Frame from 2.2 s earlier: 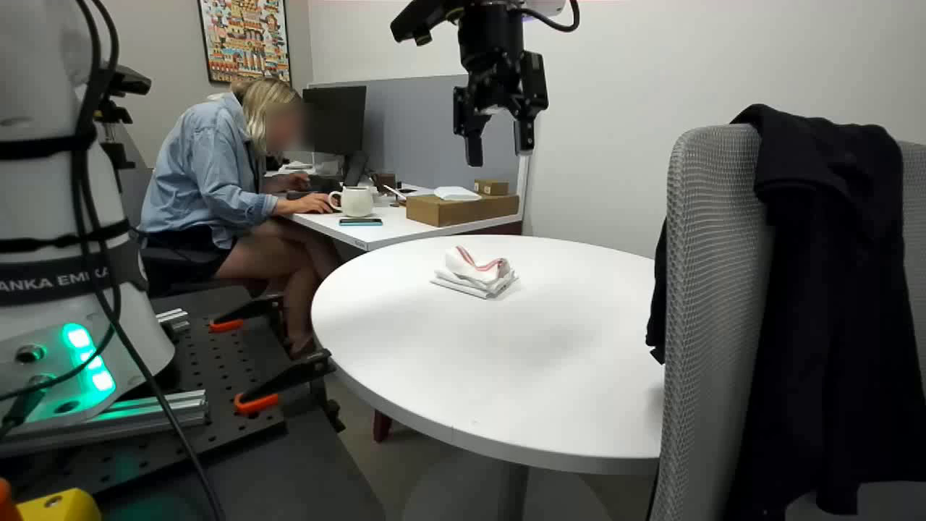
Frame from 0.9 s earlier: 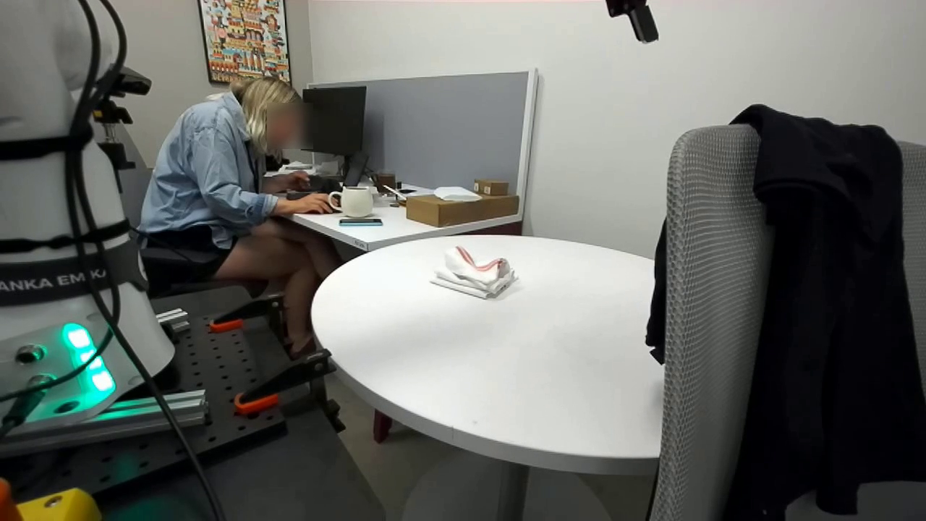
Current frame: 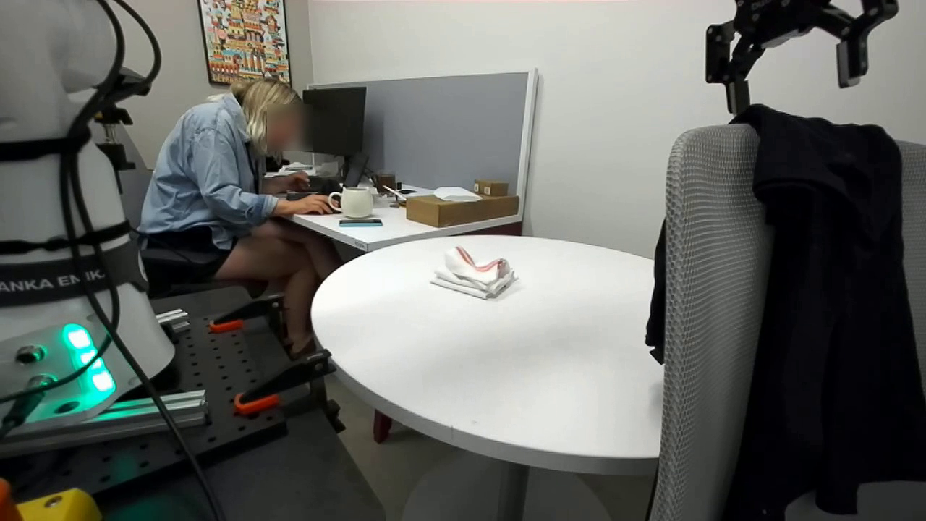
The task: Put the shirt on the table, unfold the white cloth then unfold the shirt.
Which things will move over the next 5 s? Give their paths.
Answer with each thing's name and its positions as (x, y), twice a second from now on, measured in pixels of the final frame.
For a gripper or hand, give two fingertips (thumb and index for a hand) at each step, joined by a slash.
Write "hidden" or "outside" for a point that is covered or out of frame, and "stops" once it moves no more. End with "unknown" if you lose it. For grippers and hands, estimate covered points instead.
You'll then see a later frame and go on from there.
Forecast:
black shirt: (807, 295) (807, 295) (807, 295) (806, 295) (805, 294) (799, 277) (783, 203) (739, 112) (666, 42) (614, 56) (576, 124)
gripper: (850, 85)/(749, 116) (870, 93)/(760, 124) (835, 103)/(731, 131) (812, 108)/(731, 130) (776, 123)/(750, 130) (772, 97)/(761, 101) outside outside outside outside outside

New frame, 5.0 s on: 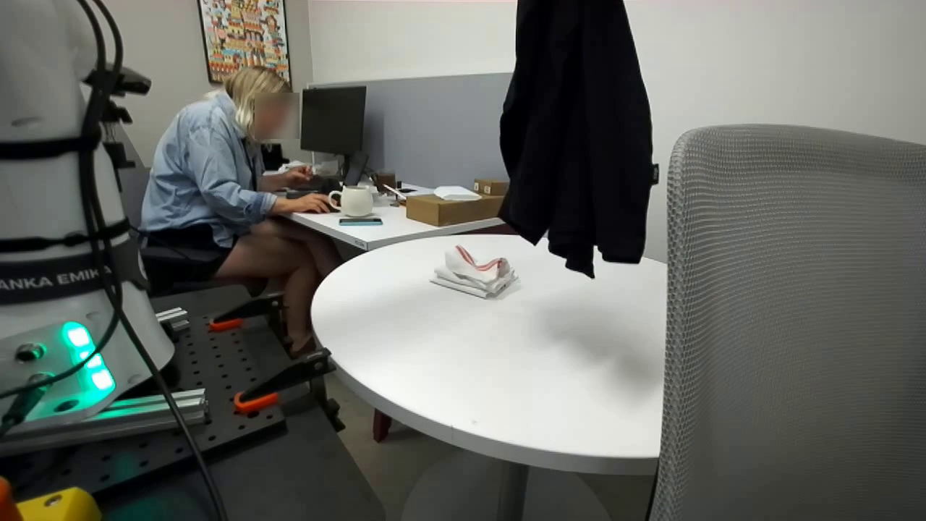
black shirt: (576, 124) (557, 171) (538, 217) (553, 252) (589, 279) (612, 298) (606, 317) (599, 337) (596, 346) stops
gripper: outside (569, 22)/(562, 23) (558, 62)/(550, 62) (584, 89)/(576, 89) (660, 129)/(651, 129) (711, 157)/(689, 157) (762, 117)/(697, 120) (715, 121)/(646, 122) (621, 162)/(565, 157) (543, 186)/(496, 181) (518, 198)/(477, 193)

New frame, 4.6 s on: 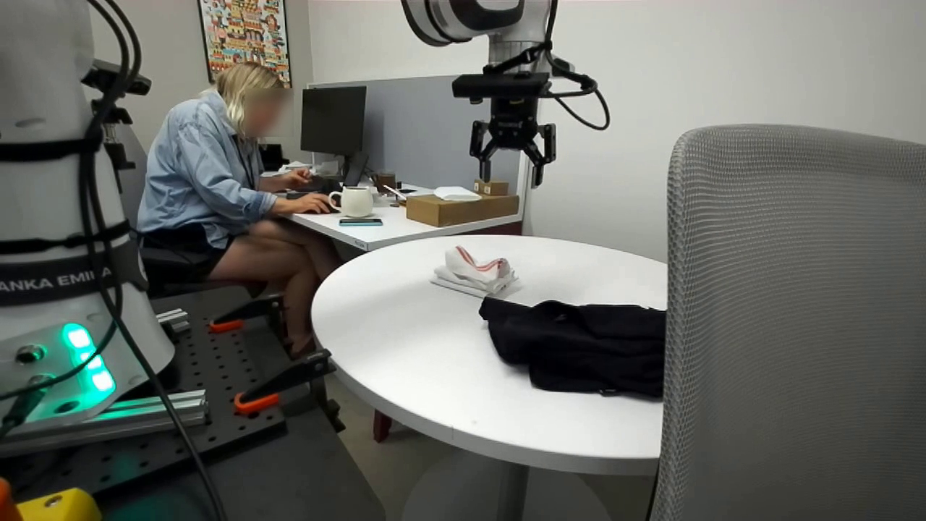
human hand on the left: (301, 177)/(311, 179) (301, 177)/(311, 179) (301, 177)/(311, 179) (301, 177)/(311, 179) (299, 182)/(313, 185) (294, 186)/(310, 188) (288, 177)/(301, 179) (281, 162)/(289, 159) (274, 146)/(277, 139) (270, 137)/(269, 129) (269, 137)/(266, 129)
gripper: (533, 188)/(488, 184) (517, 202)/(477, 196) (514, 224)/(479, 216) (508, 235)/(478, 225) (503, 244)/(477, 232) (493, 249)/(471, 236) (493, 263)/(474, 251) (493, 272)/(475, 260) (489, 275)/(472, 263) stops

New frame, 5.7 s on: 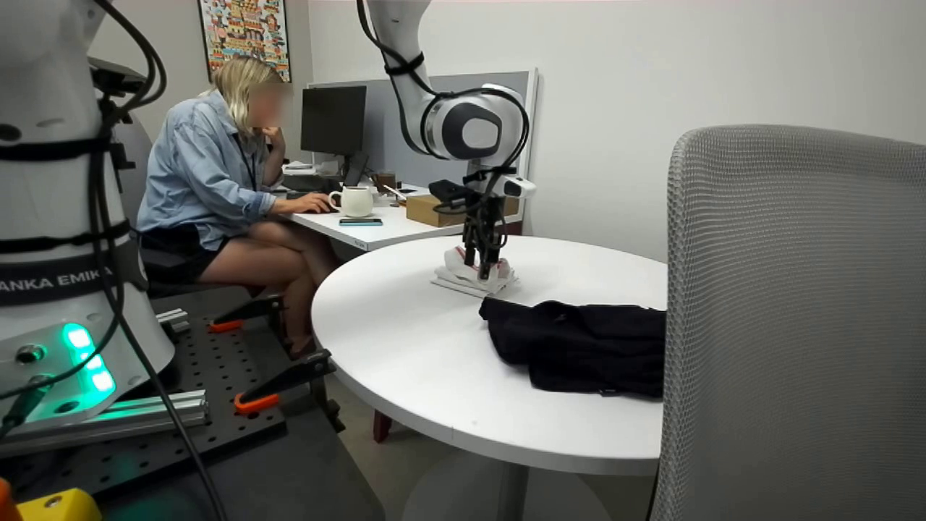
white cloth with red stripes: (475, 274) (475, 274) (475, 274) (477, 269) (483, 254) (489, 224) (510, 180) (557, 136) (578, 117) (593, 113) (590, 135)
gripper: (483, 280)/(469, 266) (480, 280)/(473, 273) (477, 278)/(475, 276) (477, 274)/(477, 274) (504, 213)/(504, 213) (516, 156)/(515, 155) (546, 78)/(546, 78) outside outside outside outside

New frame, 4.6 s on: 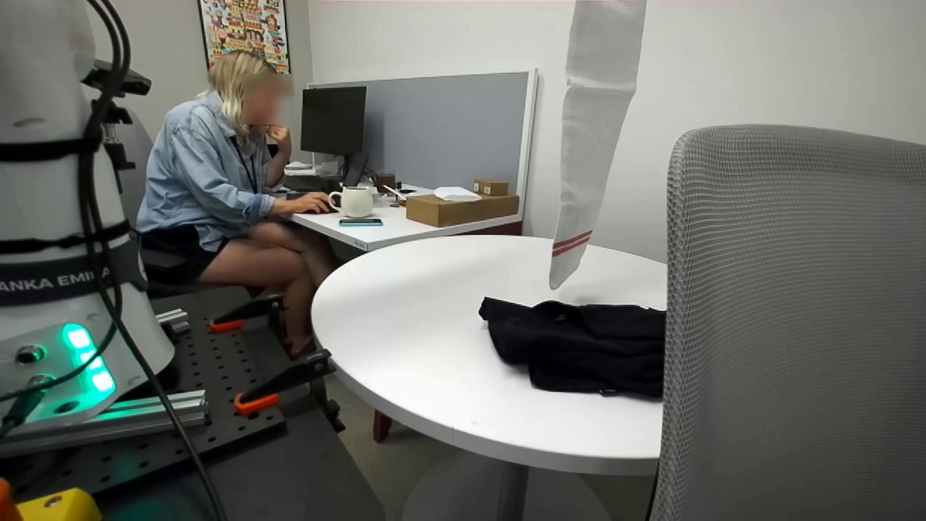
white cloth with red stripes: (596, 113) (589, 141) (582, 169) (563, 191) (518, 198) (466, 181) (441, 143) (470, 137) (519, 134) (547, 143) (533, 176)
gripper: outside outside outside (552, 80)/(551, 81) (498, 98)/(497, 98) (442, 73)/(442, 73) outside outside outside outside (534, 75)/(533, 75)

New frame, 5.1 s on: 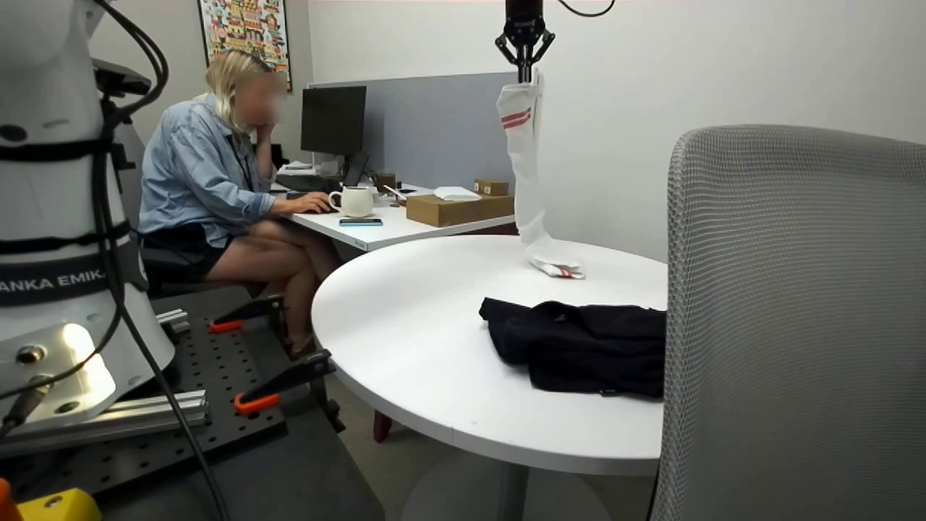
white cloth with red stripes: (530, 185) (477, 165) (424, 145) (384, 131) (410, 140) (474, 157) (527, 194) (529, 226) (531, 258) (532, 275) (532, 275)
gripper: (526, 87)/(526, 87) (493, 34)/(493, 34) outside outside outside (512, 28)/(512, 28) (577, 77)/(577, 77) (623, 94)/(602, 100) (667, 64)/(617, 81) (700, 69)/(643, 84) (708, 113)/(653, 115)

